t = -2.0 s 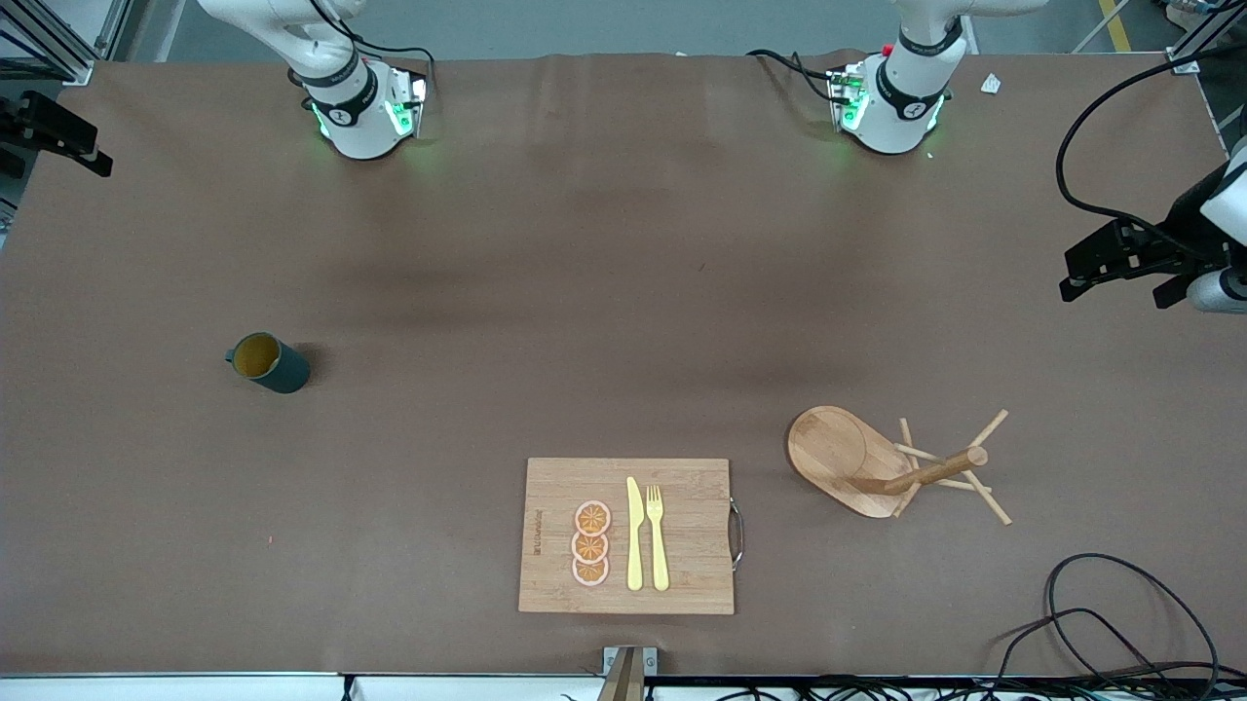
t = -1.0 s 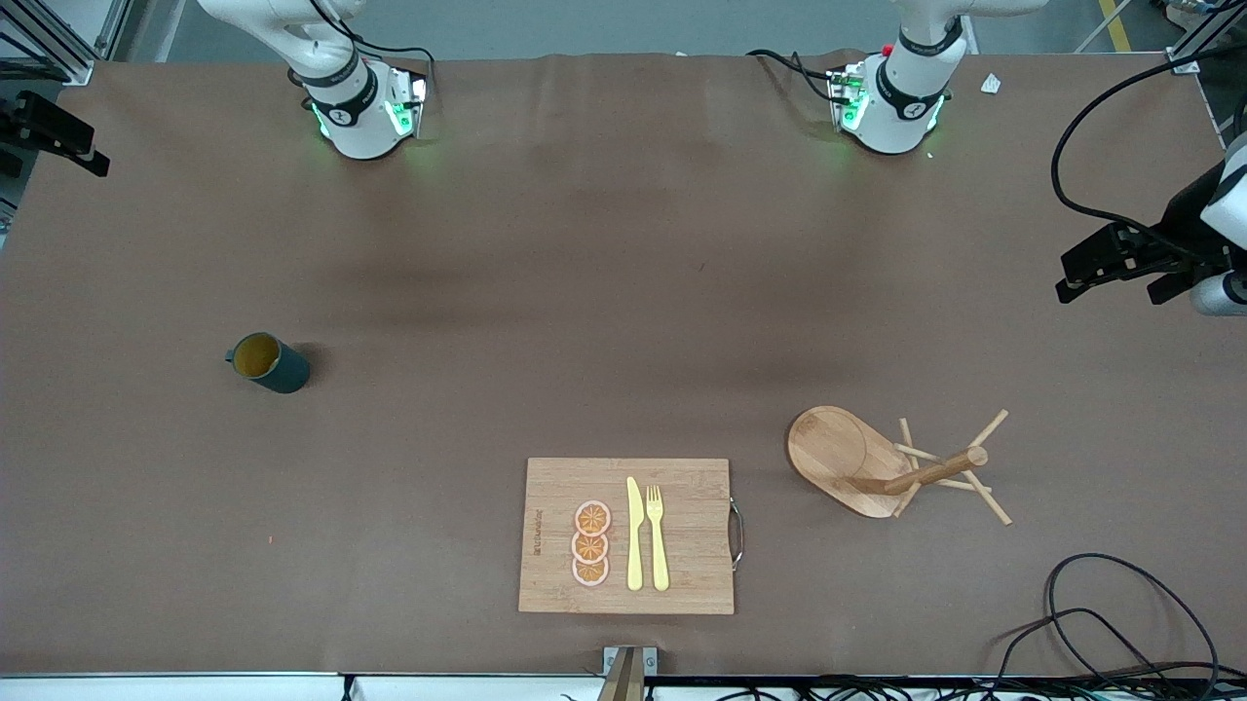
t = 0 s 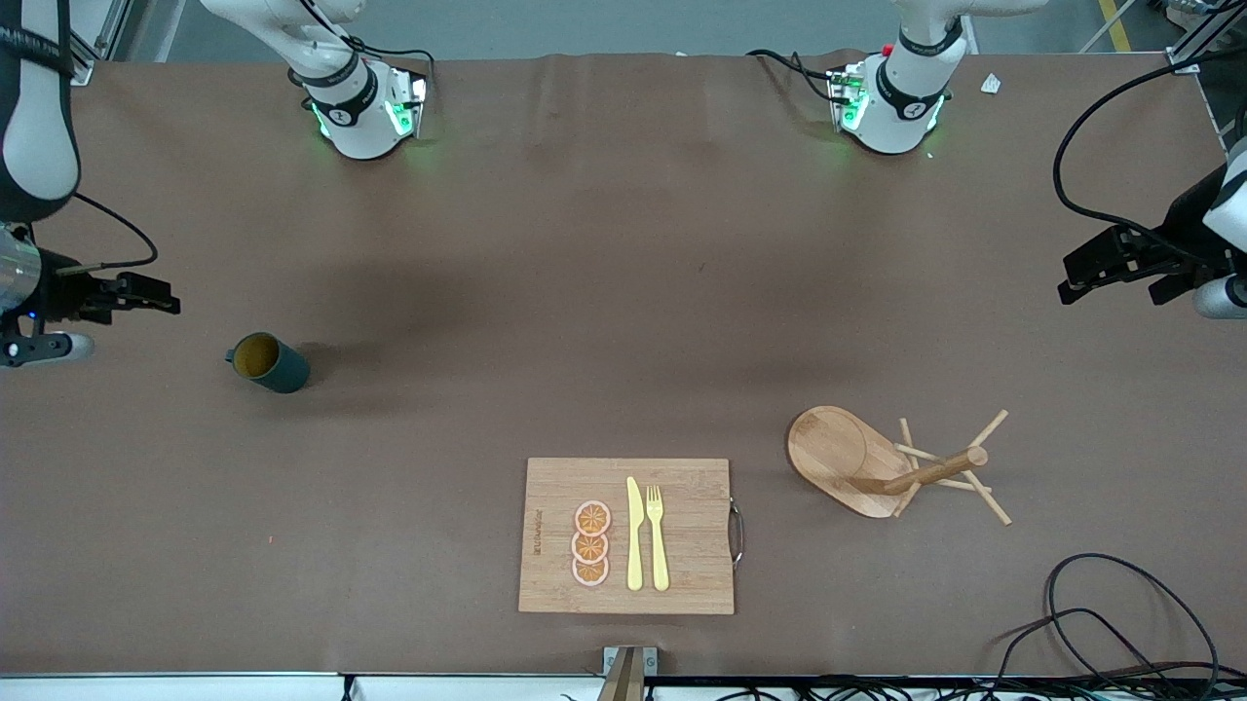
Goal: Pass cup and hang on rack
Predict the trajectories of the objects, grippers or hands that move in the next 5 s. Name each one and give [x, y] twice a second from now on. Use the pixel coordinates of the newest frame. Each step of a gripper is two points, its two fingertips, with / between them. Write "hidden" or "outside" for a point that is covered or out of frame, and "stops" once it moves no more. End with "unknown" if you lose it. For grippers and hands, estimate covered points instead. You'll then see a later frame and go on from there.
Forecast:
dark teal cup: [269, 362] [269, 362] [269, 362] [276, 362] [358, 353] [471, 341] [572, 334] [637, 333] [662, 328] stops
robot's right gripper: [109, 313]/[173, 305] [152, 375]/[206, 348] [201, 392]/[245, 365] [240, 377]/[255, 367] [277, 368]/[279, 367] [433, 344]/[436, 343] [555, 335]/[558, 335] [620, 332]/[623, 332] [640, 327]/[643, 327] [637, 333]/[648, 333] [612, 316]/[663, 319]

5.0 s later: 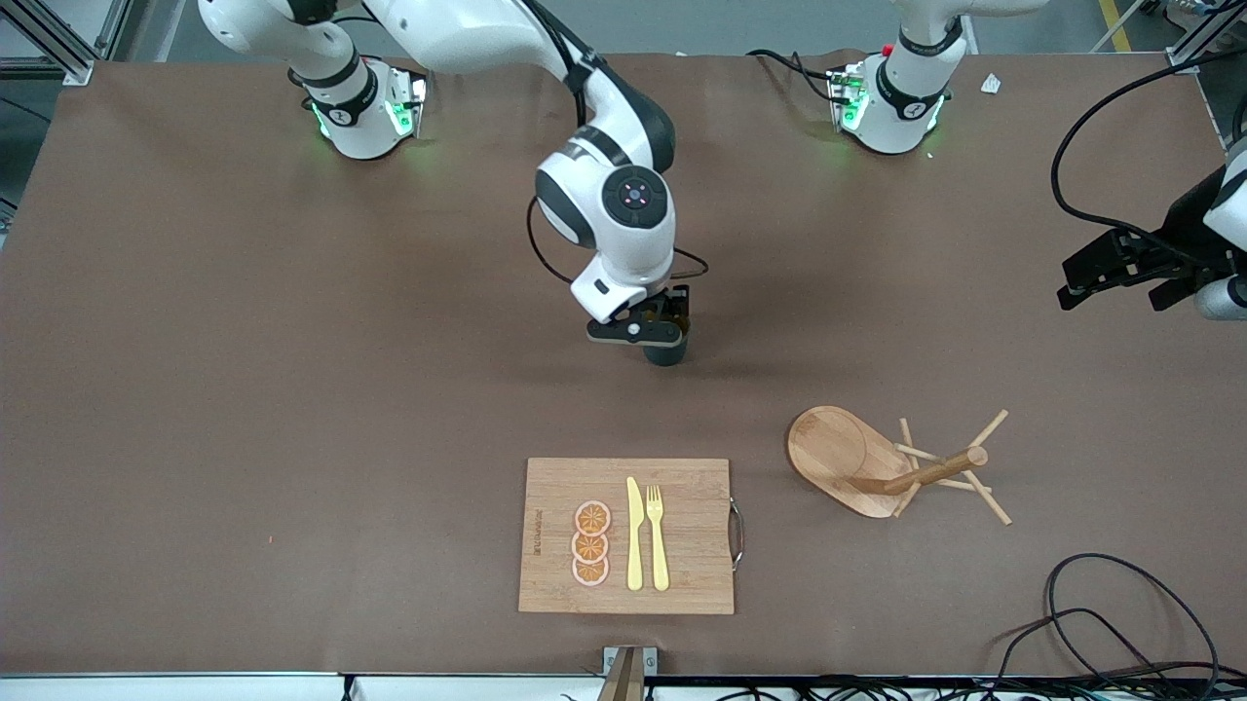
robot's left gripper: [1065, 303]/[1150, 303] [1065, 303]/[1150, 303] [1010, 305]/[1092, 290] [860, 300]/[933, 268] [721, 294]/[782, 256] [641, 298]/[688, 261] [620, 326]/[661, 291] [618, 331]/[656, 297] [623, 335]/[660, 302] [629, 339]/[661, 309] [638, 336]/[655, 321]
robot's right gripper: [611, 316]/[663, 318] [465, 333]/[528, 337] [305, 343]/[372, 346] [179, 319]/[248, 320] [88, 298]/[160, 299] [37, 281]/[113, 285] [46, 283]/[122, 285] [53, 284]/[128, 285] [59, 273]/[135, 275] [30, 231]/[110, 233] [24, 218]/[106, 220]

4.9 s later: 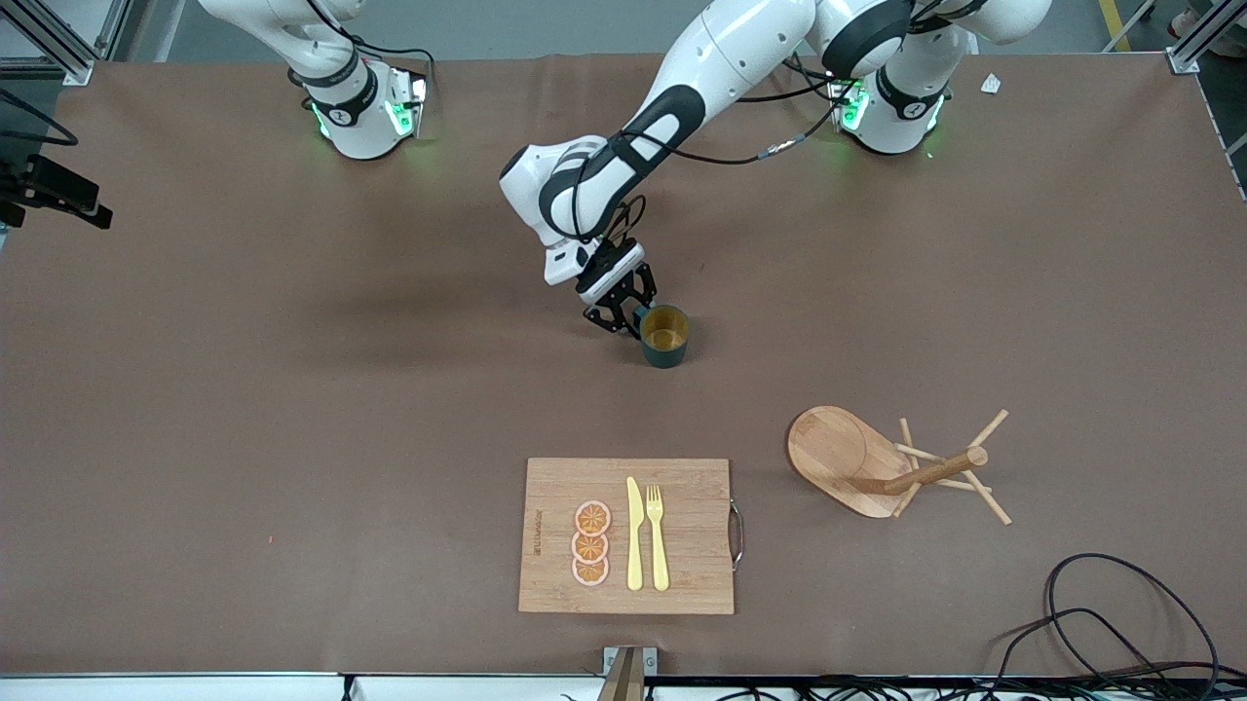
dark teal cup: [662, 335] [659, 342] [668, 359] [687, 379] [714, 405] [757, 425] [799, 445] [825, 450] [843, 448] [861, 447] [869, 444]
robot's left gripper: [636, 337]/[656, 319] [641, 335]/[649, 327] [638, 353]/[646, 344] [647, 366]/[655, 355] [673, 389]/[679, 376] [744, 425]/[745, 410] [793, 427]/[793, 412] [838, 427]/[837, 414] [878, 422]/[877, 411] [872, 420]/[871, 409] [865, 417]/[863, 406]
robot's right gripper: [24, 219]/[106, 221] [19, 209]/[101, 211] [22, 208]/[104, 210] [28, 203]/[109, 204] [14, 186]/[98, 187] stops

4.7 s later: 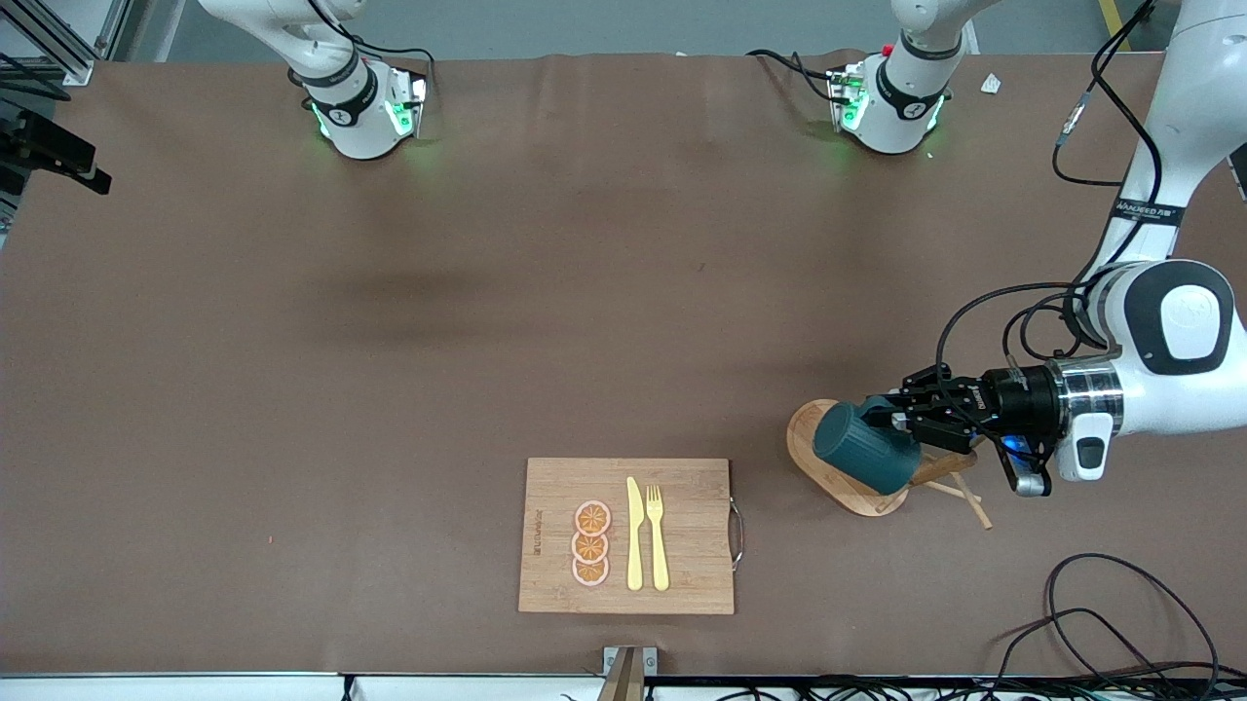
dark teal cup: [867, 446] [870, 443] [873, 440] [883, 438] [903, 436] [904, 437] [894, 433] stops
robot's left gripper: [870, 419]/[868, 408] [863, 416]/[861, 405] [859, 409]/[857, 398] [888, 411]/[885, 401] [914, 409]/[910, 399] [914, 410]/[910, 401] [918, 416]/[909, 396] [961, 431]/[941, 385] [994, 399]/[989, 357] [1015, 360]/[1053, 333] [1048, 322]/[1118, 312]

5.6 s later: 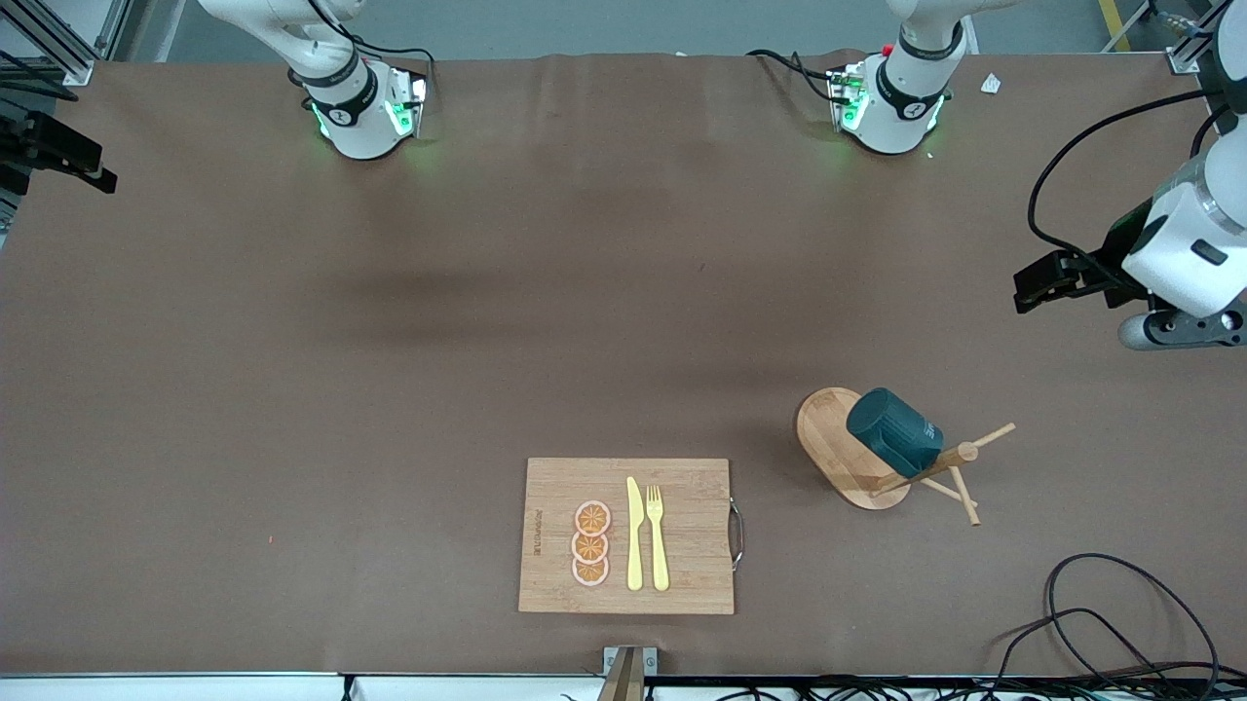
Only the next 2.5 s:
robot's left gripper: [1022, 304]/[1105, 299] [1077, 267]/[1167, 266] [1072, 236]/[1161, 235] [1060, 238]/[1145, 237] stops

